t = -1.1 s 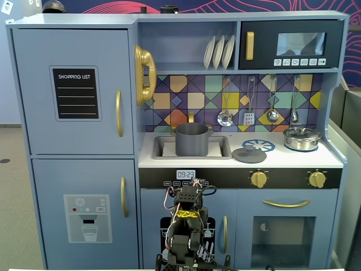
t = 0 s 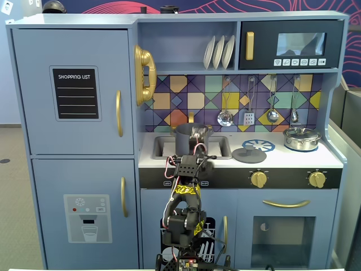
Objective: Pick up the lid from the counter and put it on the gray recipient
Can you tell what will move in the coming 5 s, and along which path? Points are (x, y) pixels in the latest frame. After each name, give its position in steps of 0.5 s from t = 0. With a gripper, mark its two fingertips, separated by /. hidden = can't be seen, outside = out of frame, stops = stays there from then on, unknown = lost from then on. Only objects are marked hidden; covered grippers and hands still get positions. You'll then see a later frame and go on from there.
gray pot lid: (249, 155) (249, 155) (249, 155) (249, 155) (250, 155) (248, 153) (231, 141) (214, 130) (199, 121) (195, 124) (193, 126)
black robot gripper: (199, 161)/(212, 163) (220, 149)/(236, 144) (233, 150)/(247, 146) (242, 151)/(253, 149) (246, 151)/(258, 149) (245, 148)/(252, 147) (228, 136)/(234, 136) (211, 125)/(217, 125) (196, 116)/(203, 116) (192, 119)/(199, 119) (190, 121)/(197, 121)

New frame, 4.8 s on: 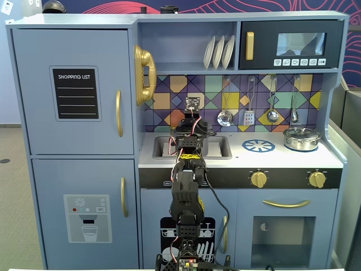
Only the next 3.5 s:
black robot gripper: (190, 120)/(196, 120) (190, 123)/(197, 123) (187, 123)/(202, 122) (185, 125)/(199, 124) (186, 151)/(197, 150) (188, 189)/(194, 189) (187, 207)/(191, 207) (189, 205)/(193, 205)

